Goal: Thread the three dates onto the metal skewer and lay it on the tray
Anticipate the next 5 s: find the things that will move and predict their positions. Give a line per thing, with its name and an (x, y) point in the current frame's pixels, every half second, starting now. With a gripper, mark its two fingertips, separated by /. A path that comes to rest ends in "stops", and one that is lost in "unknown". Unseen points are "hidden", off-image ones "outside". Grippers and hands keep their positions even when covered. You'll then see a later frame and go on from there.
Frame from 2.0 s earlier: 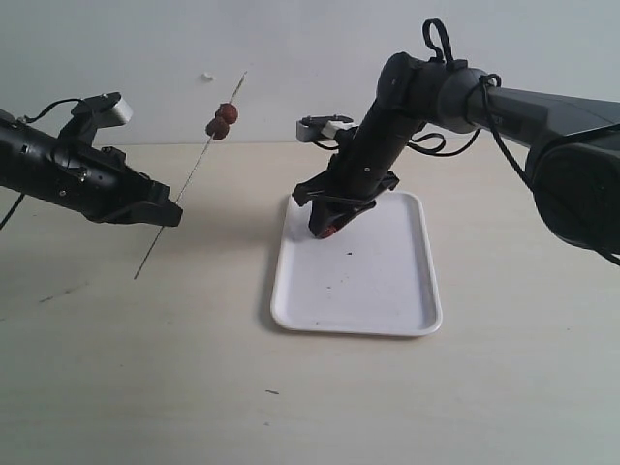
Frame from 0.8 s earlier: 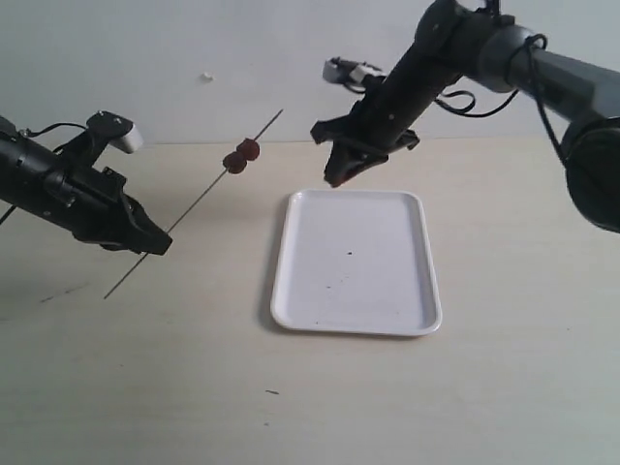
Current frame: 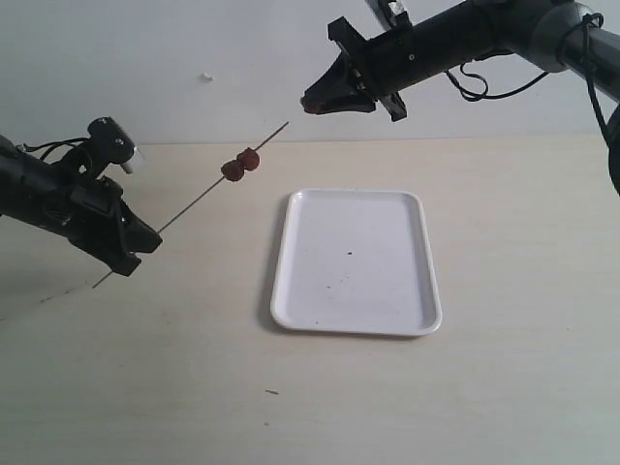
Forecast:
thin metal skewer: (191, 204) (198, 198) (195, 194) (195, 188) (203, 173) (213, 169) (285, 193) (358, 225) (368, 242) (378, 251) (380, 251)
dark red date: (232, 171) (238, 163) (237, 158) (238, 150) (245, 136) (247, 136) (304, 157) (362, 185) (370, 204) (380, 219) (383, 223)
dark red date: (248, 160) (254, 151) (253, 146) (253, 139) (259, 123) (263, 123) (313, 143) (364, 172) (372, 193) (382, 209) (385, 214)
dark red date: (309, 105) (297, 108) (295, 105) (289, 102) (274, 105) (279, 106) (323, 128) (366, 159) (374, 181) (383, 200) (387, 206)
robot's left gripper: (157, 242)/(158, 244) (164, 236)/(165, 238) (167, 234)/(168, 236) (166, 225)/(167, 226) (177, 210)/(178, 211) (184, 207)/(185, 209) (286, 239)/(287, 240) (364, 259)/(366, 258) (376, 276)/(377, 275) (359, 293)/(397, 270) (353, 290)/(391, 266)
robot's right gripper: (305, 99)/(313, 108) (291, 103)/(300, 112) (290, 103)/(298, 112) (286, 97)/(295, 107) (261, 101)/(270, 111) (253, 92)/(286, 121) (435, 51)/(437, 51) (459, 63)/(459, 63) (407, 44)/(408, 44) (422, 46)/(423, 46) (428, 90)/(429, 90)

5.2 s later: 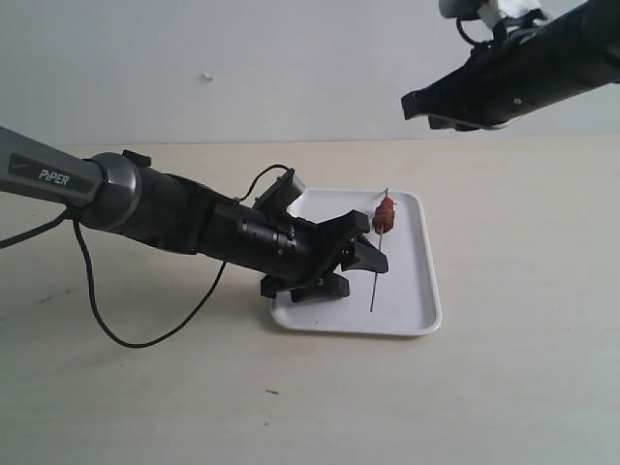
thin metal skewer: (379, 250) (379, 250) (379, 251) (383, 267) stops
dark red date: (383, 223) (383, 223) (383, 225) (394, 233) stops
dark red date: (385, 214) (385, 214) hidden hidden hidden hidden (399, 224) stops
dark red date: (387, 205) (387, 205) hidden hidden hidden hidden (402, 215) stops
robot's left gripper: (352, 290)/(391, 266) (352, 290)/(391, 266) (353, 289)/(390, 266) (357, 290)/(393, 268) (358, 244)/(359, 242) (229, 218)/(229, 218) (80, 223)/(81, 223) outside outside outside outside
robot's right gripper: (428, 123)/(429, 123) (387, 212)/(387, 212) (377, 219)/(378, 220) (368, 250)/(368, 250) (380, 130)/(380, 130) (516, 153)/(516, 153) outside outside stops

